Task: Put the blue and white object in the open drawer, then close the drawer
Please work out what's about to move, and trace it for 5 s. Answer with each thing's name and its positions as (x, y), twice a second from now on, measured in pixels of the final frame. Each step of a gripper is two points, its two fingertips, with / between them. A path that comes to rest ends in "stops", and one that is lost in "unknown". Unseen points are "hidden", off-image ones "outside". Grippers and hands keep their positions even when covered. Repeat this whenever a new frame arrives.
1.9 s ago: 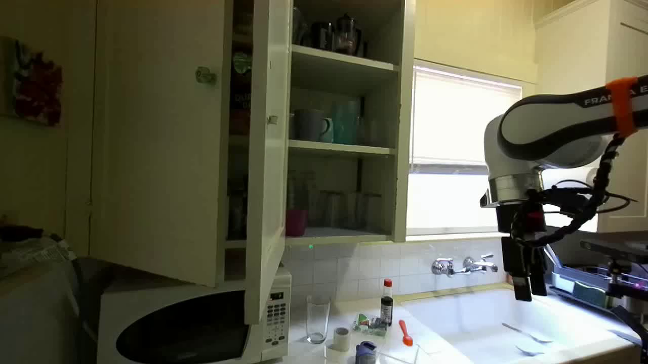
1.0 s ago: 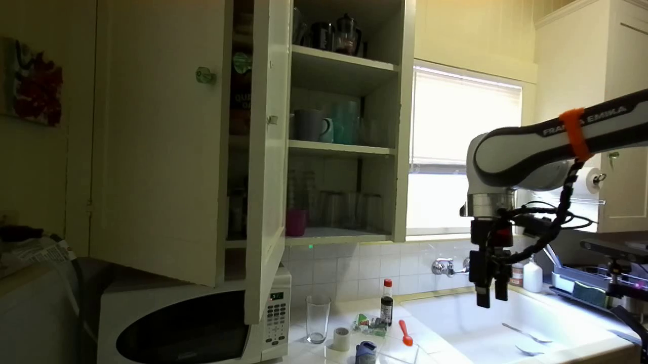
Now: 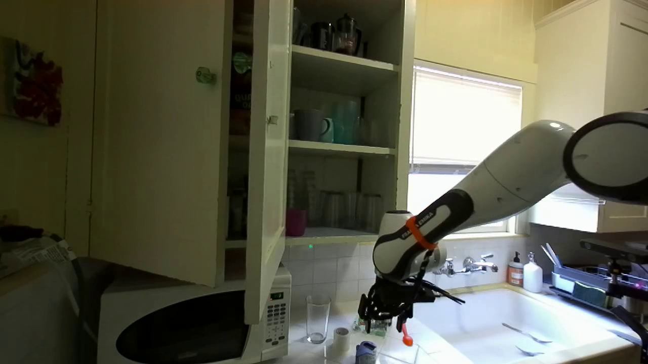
blue and white object: (366, 354) (365, 353) (365, 352) (369, 353) (373, 354) (381, 355) (423, 353) hidden hidden hidden hidden
gripper: (398, 330)/(370, 331) (390, 341)/(362, 341) (380, 347)/(352, 346) (380, 353)/(351, 351) (376, 354)/(358, 353) (391, 356)/(372, 357) (446, 352)/(431, 356) outside outside outside outside

